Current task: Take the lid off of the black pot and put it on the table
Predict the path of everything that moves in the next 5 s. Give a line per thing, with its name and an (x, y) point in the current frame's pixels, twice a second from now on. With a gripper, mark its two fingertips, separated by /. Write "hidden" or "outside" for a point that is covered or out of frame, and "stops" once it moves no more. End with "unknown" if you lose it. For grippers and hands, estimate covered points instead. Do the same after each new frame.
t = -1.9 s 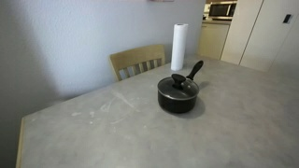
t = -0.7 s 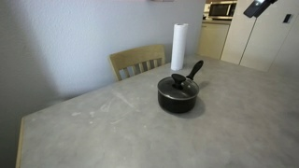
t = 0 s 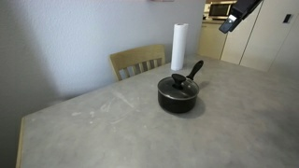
glass lid with black knob: (178, 87) (178, 87) (178, 87) (178, 87) (178, 87) (178, 87) (178, 87) (178, 87) (178, 87) (180, 85) (182, 83)
gripper: (228, 29)/(223, 31) (225, 38)/(222, 39) (208, 41)/(204, 46) (197, 51)/(192, 58) (197, 52)/(191, 59) (191, 62)/(185, 69) (187, 71)/(180, 79) (183, 73)/(173, 80) (180, 76)/(172, 84) (177, 79)/(173, 83) (179, 79)/(175, 82)

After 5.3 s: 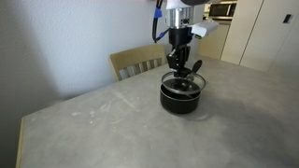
glass lid with black knob: (184, 82) (190, 65) (204, 53) (218, 47) (227, 49) (234, 55) (231, 63) (228, 71) (225, 79) (223, 82) (223, 84)
gripper: (181, 73)/(177, 77) (186, 57)/(183, 60) (199, 45)/(198, 47) (213, 40)/(215, 43) (222, 41)/(224, 43) (229, 49)/(231, 52) (226, 59)/(228, 63) (224, 68)/(226, 71) (221, 73)/(222, 76) (220, 77)/(221, 80) (217, 76)/(218, 81)

